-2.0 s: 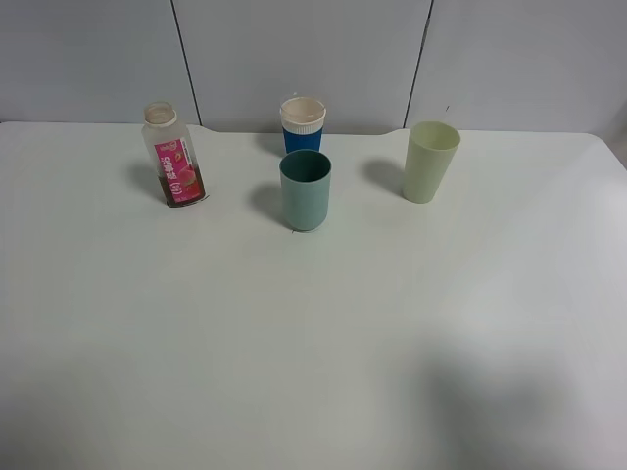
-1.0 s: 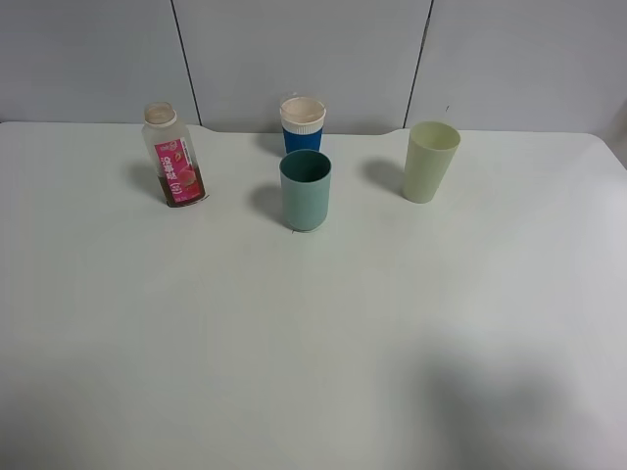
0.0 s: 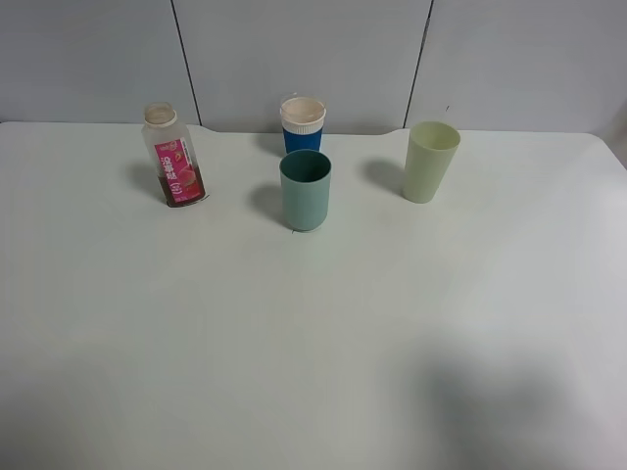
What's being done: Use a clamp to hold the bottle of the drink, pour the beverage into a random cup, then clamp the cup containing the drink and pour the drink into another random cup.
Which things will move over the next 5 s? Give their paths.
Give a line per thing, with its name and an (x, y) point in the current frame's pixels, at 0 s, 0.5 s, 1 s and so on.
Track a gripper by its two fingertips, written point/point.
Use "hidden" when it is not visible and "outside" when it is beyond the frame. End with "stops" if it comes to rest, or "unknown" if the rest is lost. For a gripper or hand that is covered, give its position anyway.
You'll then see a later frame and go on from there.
black robot gripper: outside outside outside outside outside (22, 189)/(0, 162) (52, 210)/(13, 186) (83, 230)/(33, 204) (112, 232)/(52, 202) (145, 211)/(71, 181) (150, 202)/(89, 177)

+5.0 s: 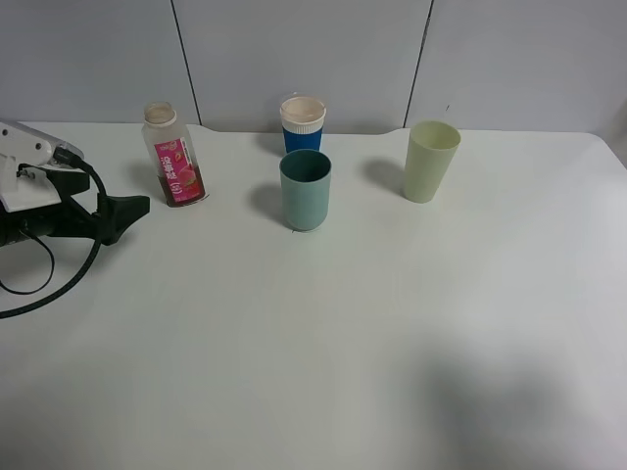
clear drink bottle with pink label: (173, 158) (173, 158) (173, 158) (173, 158) (175, 159) (176, 161) (169, 150) (153, 125) (132, 110) (158, 110) (187, 100)
black robot gripper: (150, 202)/(90, 177) (163, 195)/(112, 160) (175, 194)/(132, 159) (187, 193)/(151, 159) (192, 183)/(162, 156) (197, 173)/(173, 153) (192, 155)/(170, 140) (177, 126)/(152, 115) (168, 117)/(122, 107) (185, 119)/(138, 108) (212, 110)/(167, 90)

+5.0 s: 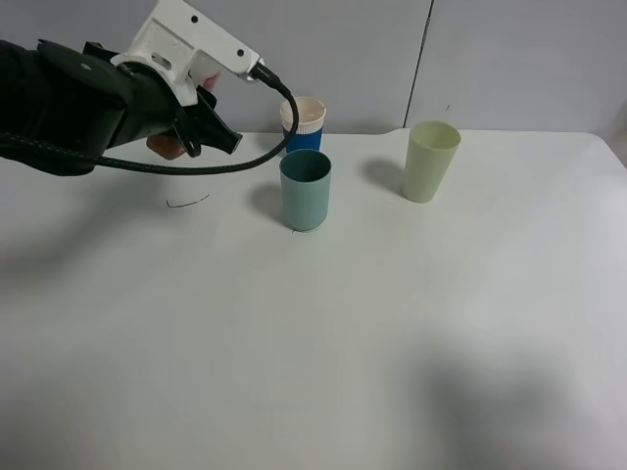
clear drink bottle with pink label: (187, 100) (199, 113) (211, 123) (225, 134) (235, 138) (238, 136) (238, 132) (237, 126) (235, 119) (232, 114) (231, 111)
black robot gripper: (212, 110)/(167, 90) (223, 125)/(180, 101) (233, 138)/(194, 108) (242, 152)/(210, 114) (245, 158)/(223, 115) (244, 158)/(233, 112) (242, 154)/(237, 109) (240, 149)/(239, 105) (237, 143)/(241, 100) (235, 138)/(241, 96) (234, 136)/(243, 94)

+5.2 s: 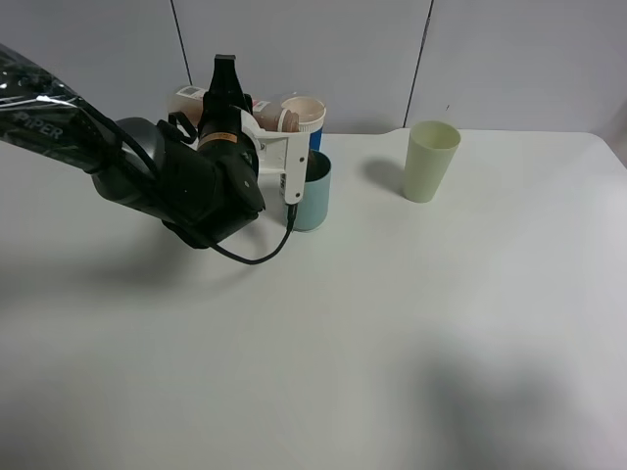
clear drink bottle with pink label: (230, 110) (231, 106) (231, 103) (233, 100) (236, 99) (239, 97) (247, 92) (257, 87) (263, 85) (249, 82) (236, 79)
black robot gripper: (234, 135)/(243, 94) (234, 132)/(245, 92) (233, 130)/(246, 89) (233, 128)/(248, 87) (234, 125)/(252, 85) (236, 123)/(255, 85) (242, 117)/(265, 81) (249, 110)/(277, 77) (252, 108)/(283, 76) (251, 103)/(253, 70) (251, 98)/(224, 63)

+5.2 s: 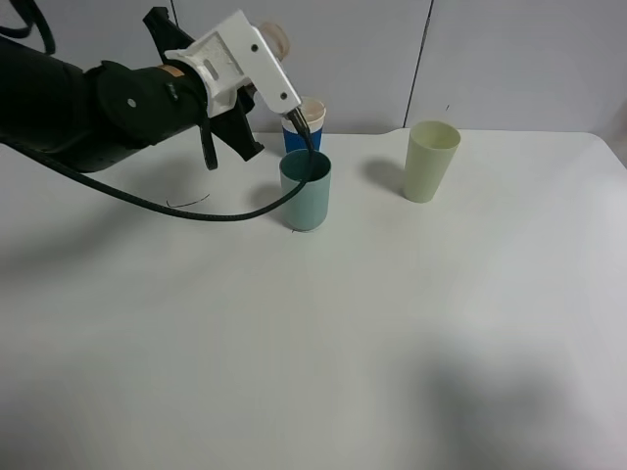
clear drink bottle with pink label: (230, 78) (187, 76) (143, 74) (148, 103) (153, 132) (164, 155) (171, 162) stops
black robot gripper: (251, 96)/(212, 61) (212, 94)/(174, 67) (173, 91)/(137, 72) (175, 117)/(145, 99) (177, 142)/(154, 125) (187, 162)/(166, 145) (194, 169)/(172, 152) (195, 169)/(172, 152) (199, 174)/(169, 149) (201, 181)/(158, 140) (175, 177)/(127, 131)

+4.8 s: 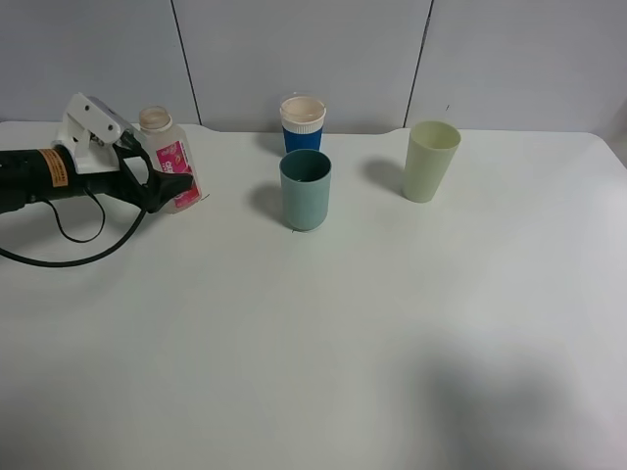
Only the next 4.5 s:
black robot gripper: (193, 180)/(149, 137) (137, 162)/(87, 124) (56, 130)/(5, 110) outside outside outside outside outside outside outside

